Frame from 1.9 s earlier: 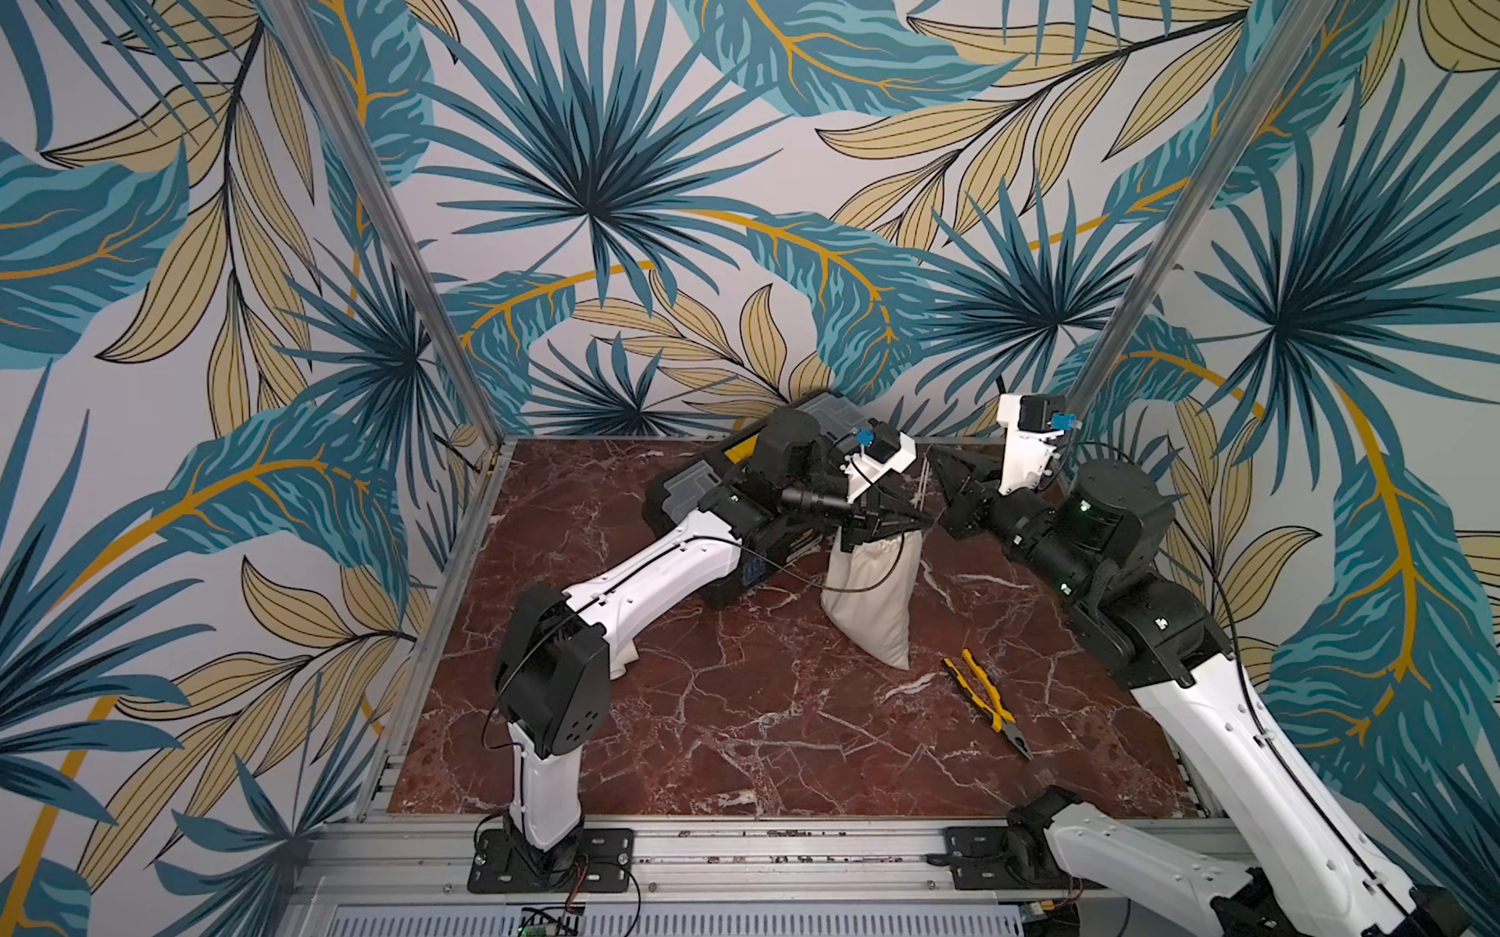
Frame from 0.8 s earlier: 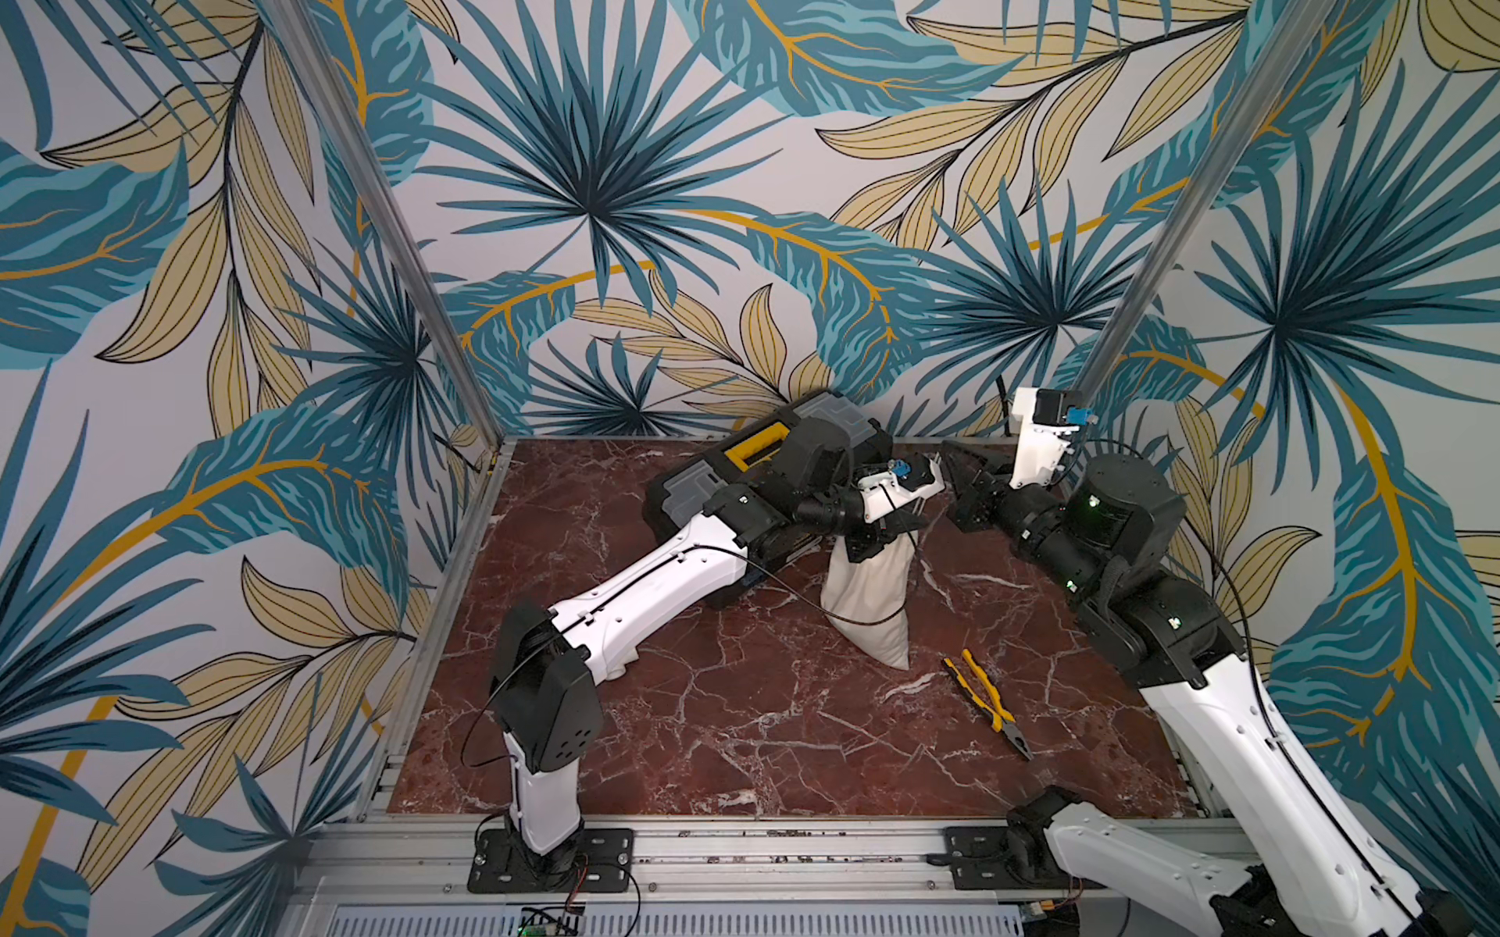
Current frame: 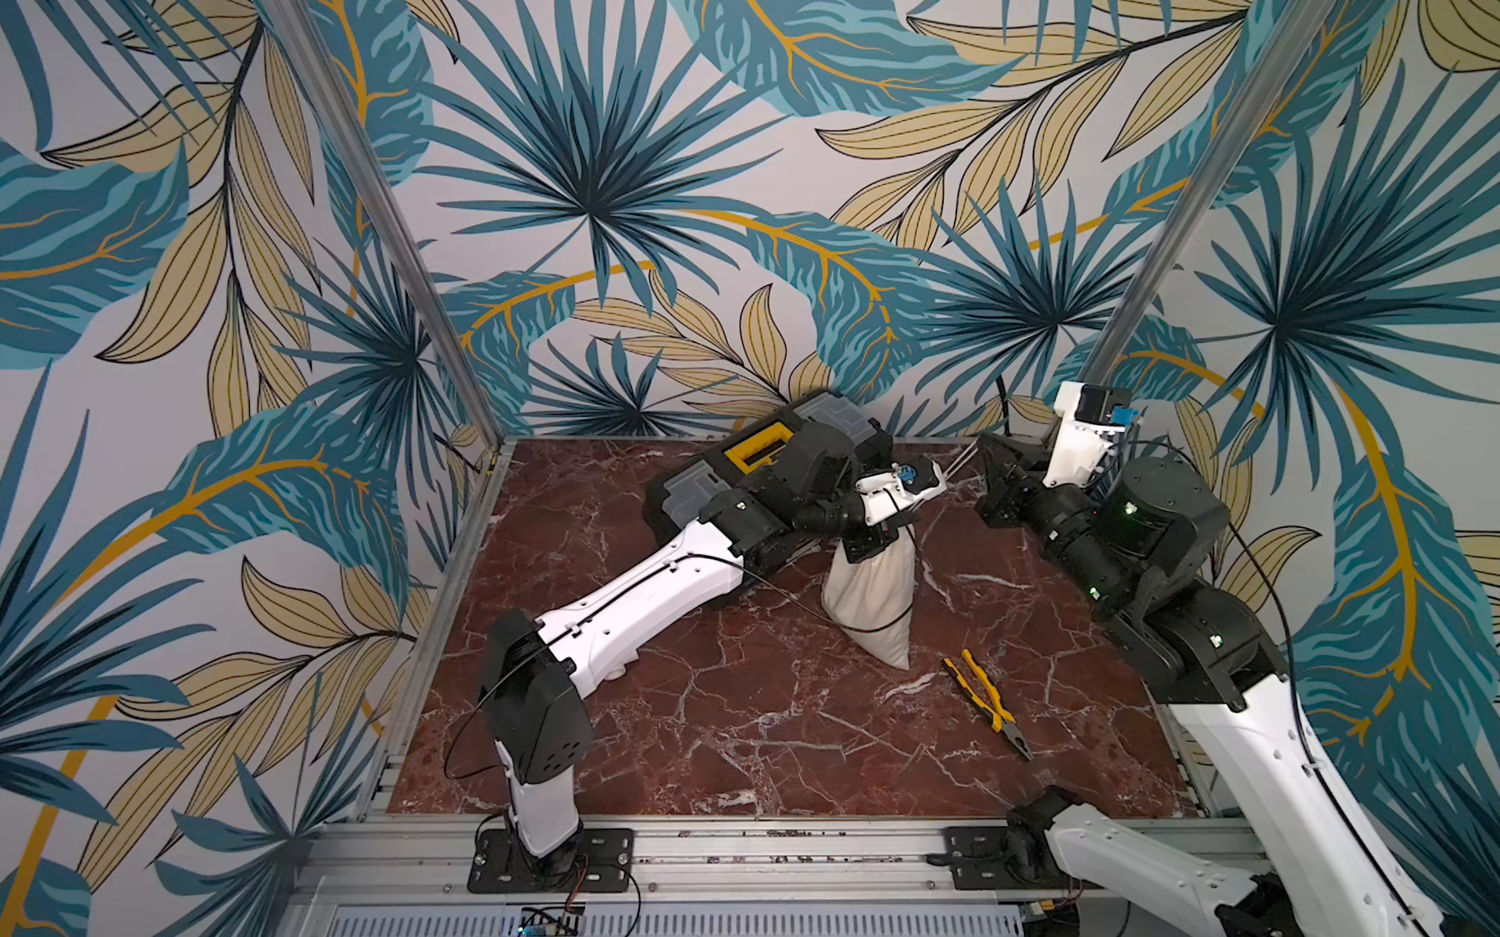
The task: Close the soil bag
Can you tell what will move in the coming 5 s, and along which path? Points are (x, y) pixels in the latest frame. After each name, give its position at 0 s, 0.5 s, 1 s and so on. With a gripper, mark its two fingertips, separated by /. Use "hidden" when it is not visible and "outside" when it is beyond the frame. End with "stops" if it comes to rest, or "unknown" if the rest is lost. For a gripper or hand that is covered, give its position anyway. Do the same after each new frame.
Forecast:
beige cloth drawstring bag: (870, 588) (870, 583) (870, 583) (870, 583) (865, 590) (877, 576) (868, 586) (841, 596) (824, 611) (823, 631) (822, 643)
robot's left gripper: (914, 512)/(916, 518) (902, 500)/(904, 505) (895, 496)/(898, 501) (895, 504)/(897, 509) (891, 504)/(893, 510) (871, 533)/(875, 542) (862, 549)/(864, 552) (814, 556)/(816, 558) (802, 610)/(806, 612) (754, 603)/(813, 631) (732, 516)/(789, 548)
robot's right gripper: (985, 435)/(986, 435) (969, 418)/(970, 418) (962, 414)/(963, 414) (967, 415)/(967, 415) (973, 413)/(974, 413) (1005, 394)/(1005, 394) (1001, 400)/(1002, 400) (953, 358)/(954, 358) (907, 388)/(907, 388) (925, 419)/(925, 418) (887, 402)/(888, 402)

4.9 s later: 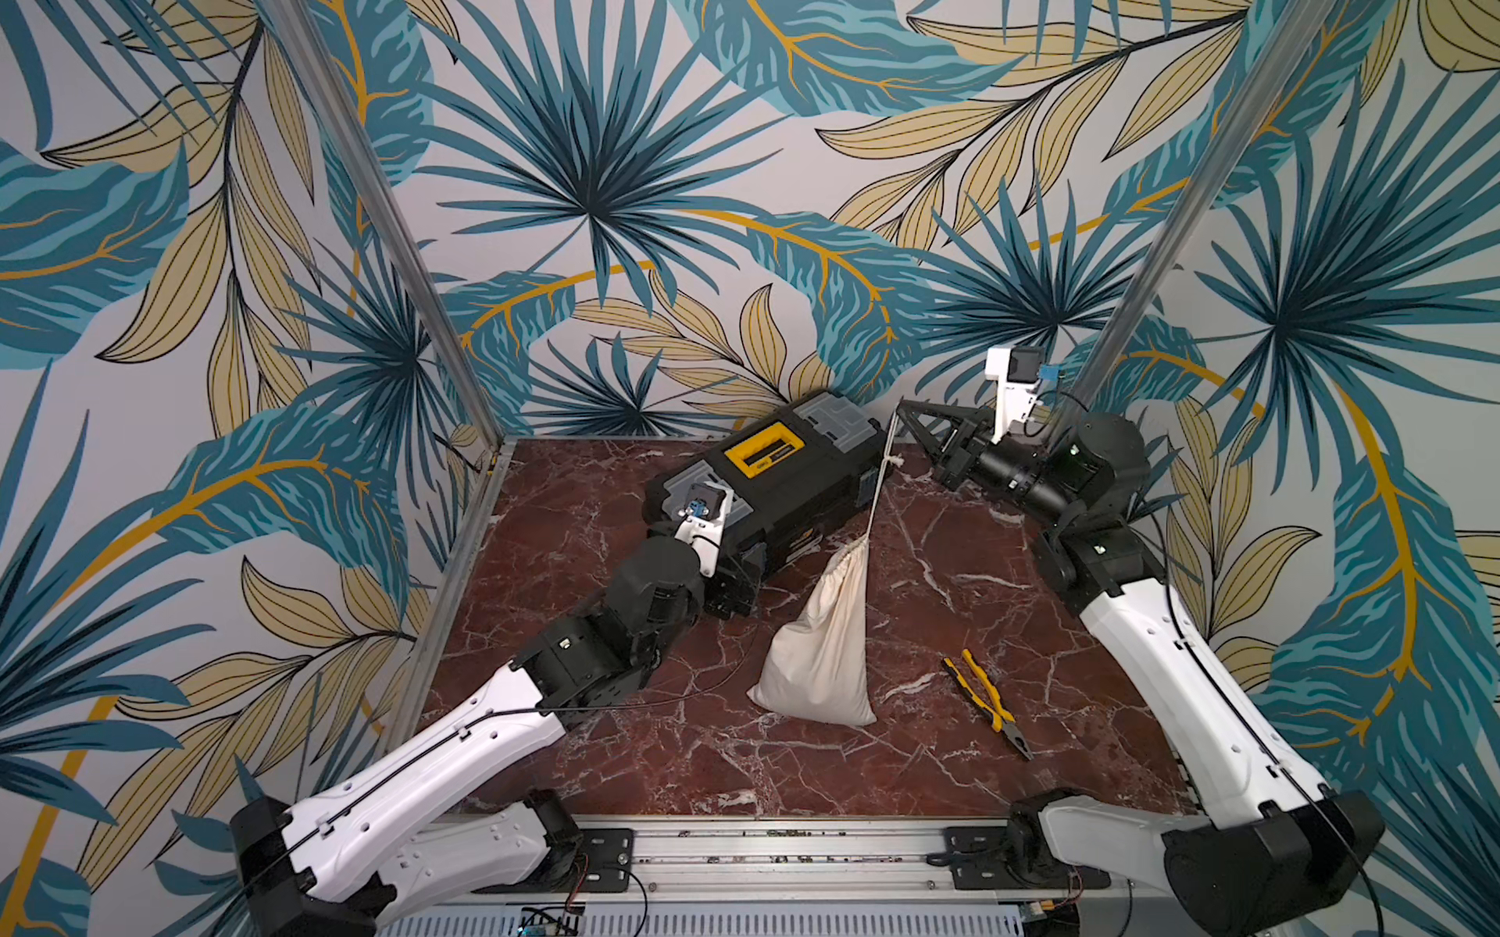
beige cloth drawstring bag: (823, 647) (821, 631) stops
robot's left gripper: (702, 525)/(764, 549) (790, 495)/(836, 531) (803, 470)/(845, 519) (830, 440)/(855, 490) (838, 457)/(853, 504) (854, 469)/(860, 491) (876, 508)/(877, 510) (873, 511)/(874, 513) (858, 514)/(859, 516) (864, 524)/(864, 527) (862, 532)/(863, 535)
robot's right gripper: (901, 406)/(901, 406) (871, 386)/(871, 386) (865, 400)/(865, 400) (871, 403)/(872, 403) (872, 401)/(872, 401) (874, 397)/(874, 397) (876, 396)/(876, 396) (884, 394)/(885, 394) (898, 395)/(898, 395) (904, 399)/(904, 399) (912, 405)/(912, 405)

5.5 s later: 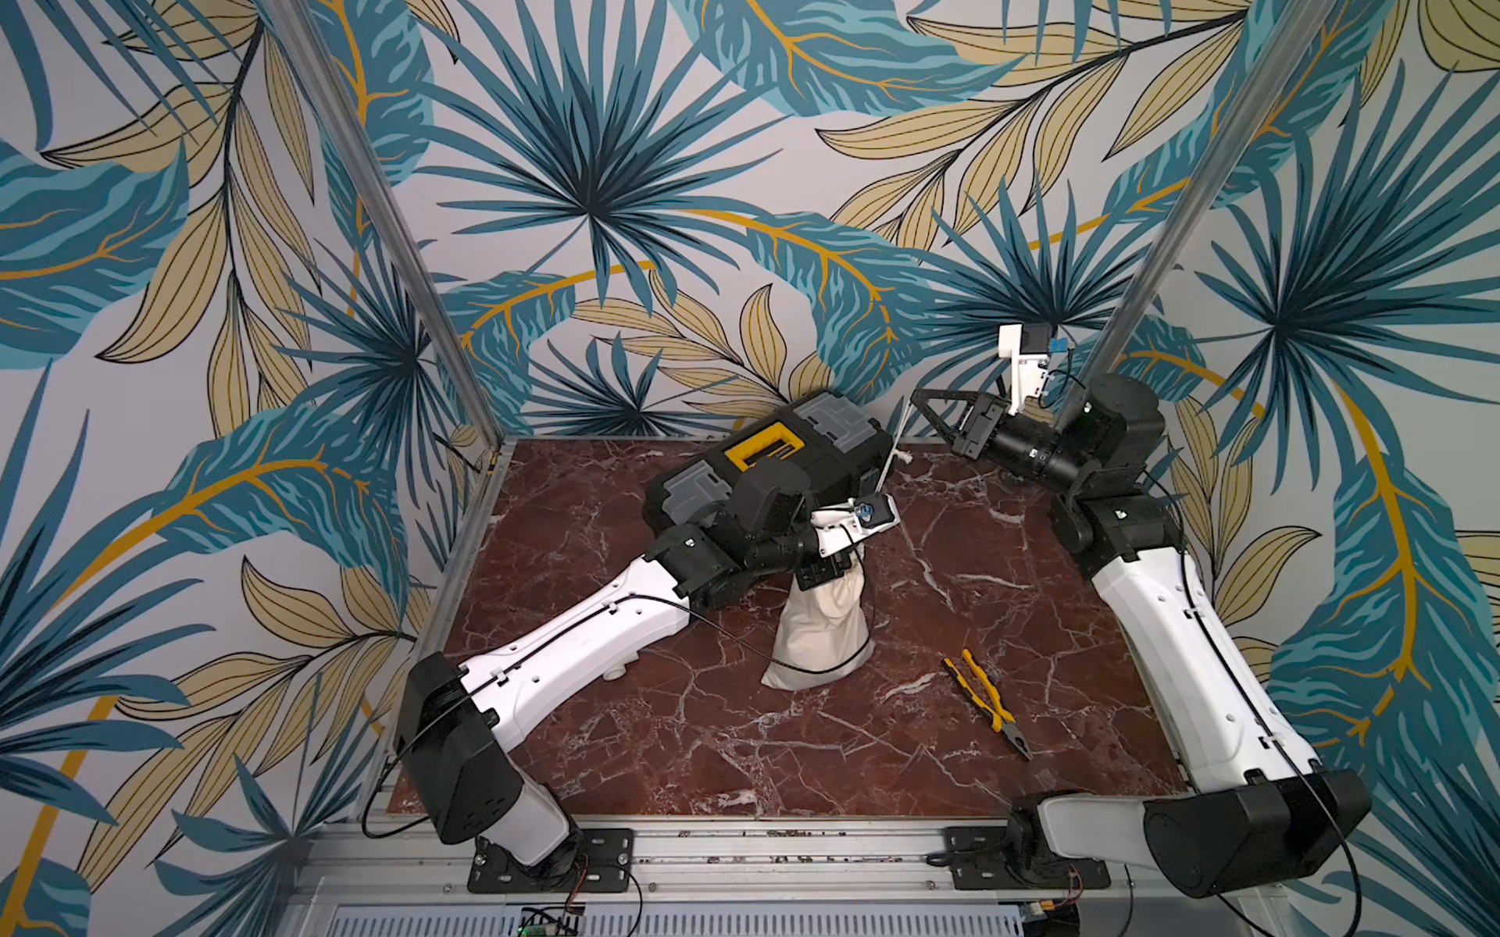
robot's left gripper: (863, 539)/(865, 546) (875, 536)/(878, 545) (879, 537)/(882, 546) (883, 543)/(886, 552) (864, 575)/(867, 581) (836, 597)/(838, 602) (824, 593)/(827, 599) (823, 589)/(825, 594) (819, 580)/(822, 585) (824, 561)/(826, 566) (825, 562)/(827, 566)
robot's right gripper: (917, 391)/(917, 391) (923, 365)/(923, 365) (928, 353)/(928, 353) (925, 354)/(925, 354) (946, 414)/(946, 414) (947, 495)/(947, 495) (919, 547)/(952, 543) (888, 606)/(912, 568) (858, 650)/(874, 597) (836, 648)/(855, 595) (831, 605)/(834, 598)

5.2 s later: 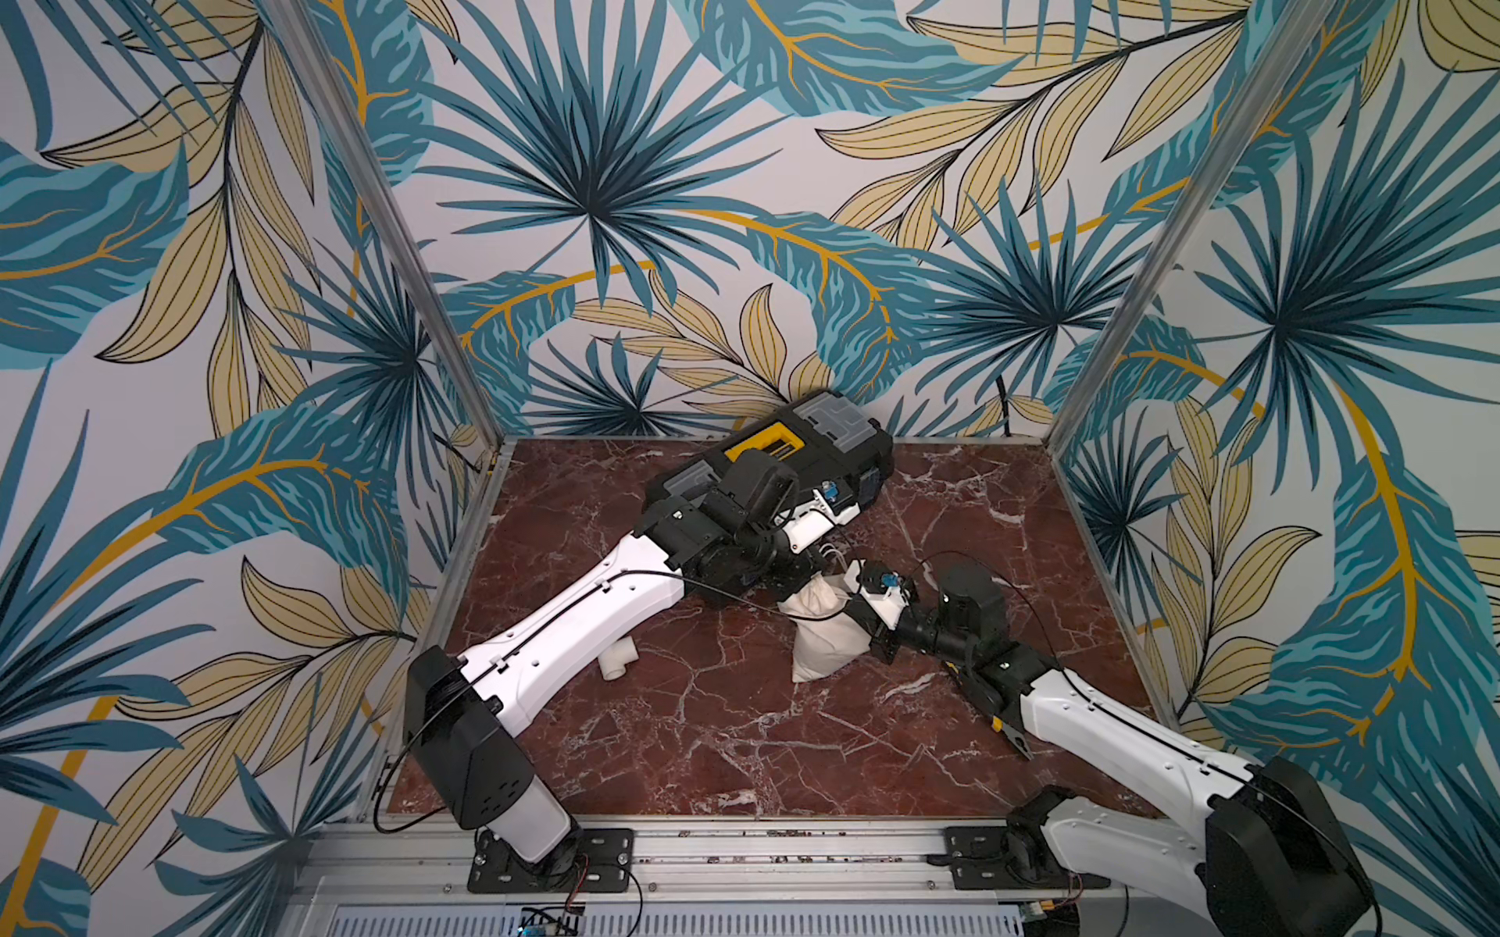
beige cloth drawstring bag: (830, 625) (838, 631) (858, 574) (907, 521) (963, 473) (926, 488) (905, 502) (893, 514) (881, 527) (876, 540) (875, 563)
robot's left gripper: (820, 561)/(823, 566) (784, 543)/(824, 592) (711, 496)/(770, 528) (660, 511)/(726, 526) (640, 523)/(708, 534) (639, 534)/(707, 545) (641, 534)/(708, 545) (657, 532)/(722, 545) (658, 530)/(723, 542) (645, 525)/(710, 532) (635, 517)/(696, 516)
robot's right gripper: (832, 601)/(833, 599) (845, 588)/(845, 587) (878, 539)/(879, 539) (946, 446)/(948, 446) (991, 444)/(993, 445) (943, 464)/(944, 464) (916, 476)/(917, 477) (885, 497)/(895, 501) (854, 512)/(891, 518) (865, 507)/(913, 501) (938, 470)/(987, 469)

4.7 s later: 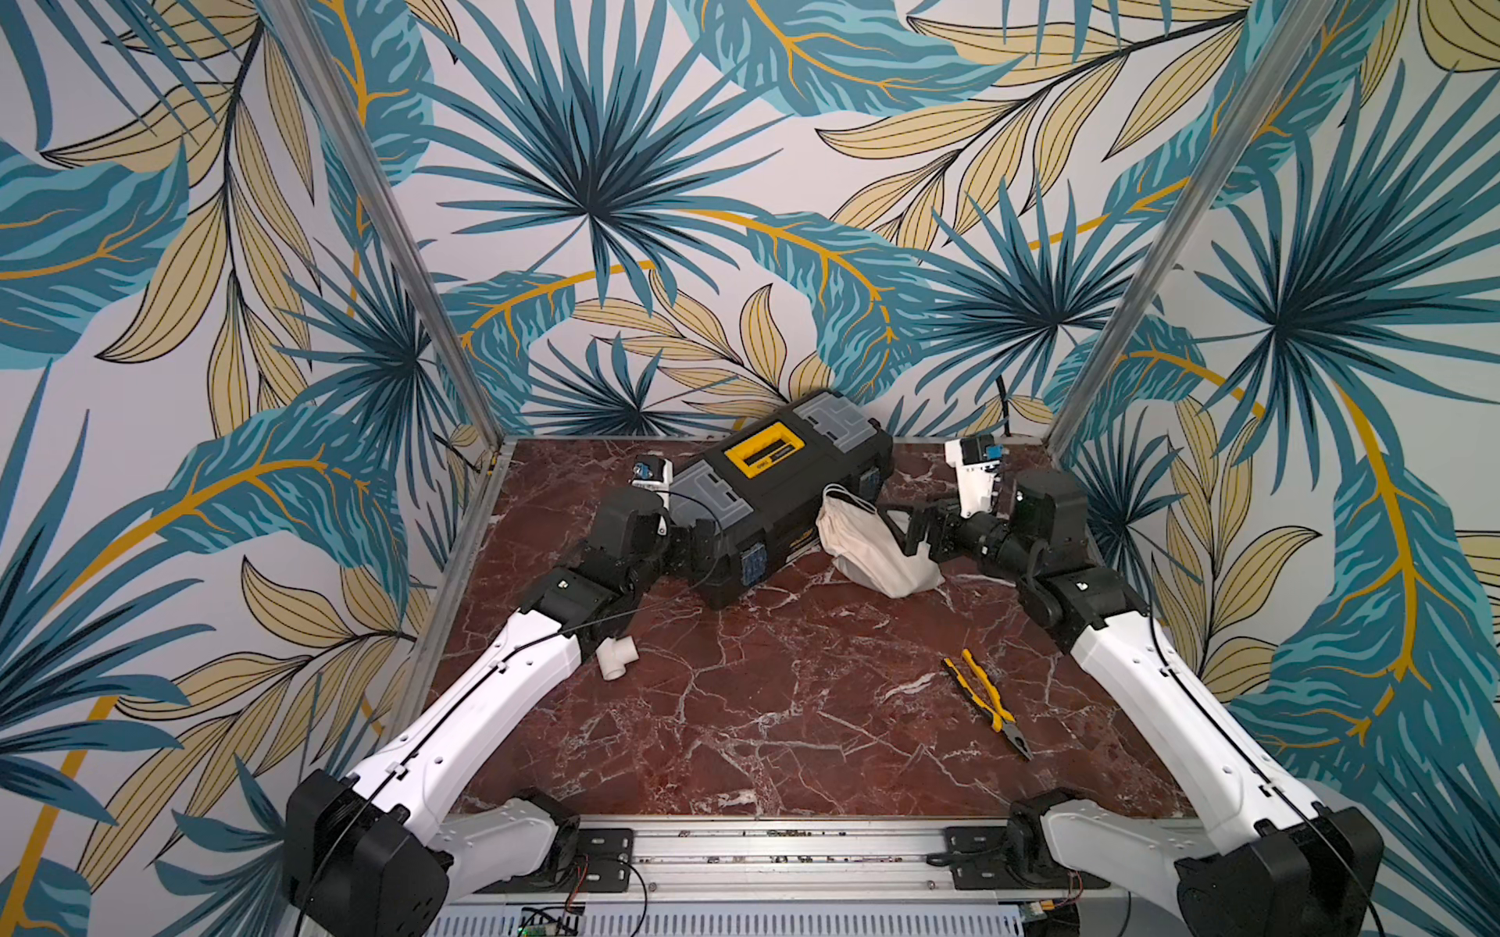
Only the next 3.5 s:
beige cloth drawstring bag: (874, 546) (876, 575) (878, 604) stops
robot's left gripper: (648, 521)/(711, 525) (616, 525)/(678, 522) (565, 528)/(627, 520) (566, 535)/(626, 533) (572, 527)/(630, 532) (574, 560)/(631, 566) stops
robot's right gripper: (881, 507)/(927, 498) (966, 459)/(1016, 463) (1000, 472)/(1054, 484) (987, 542)/(1043, 553) (988, 547)/(1045, 557) (990, 543)/(1047, 552) (982, 557)/(1040, 564) (980, 554)/(1039, 560)

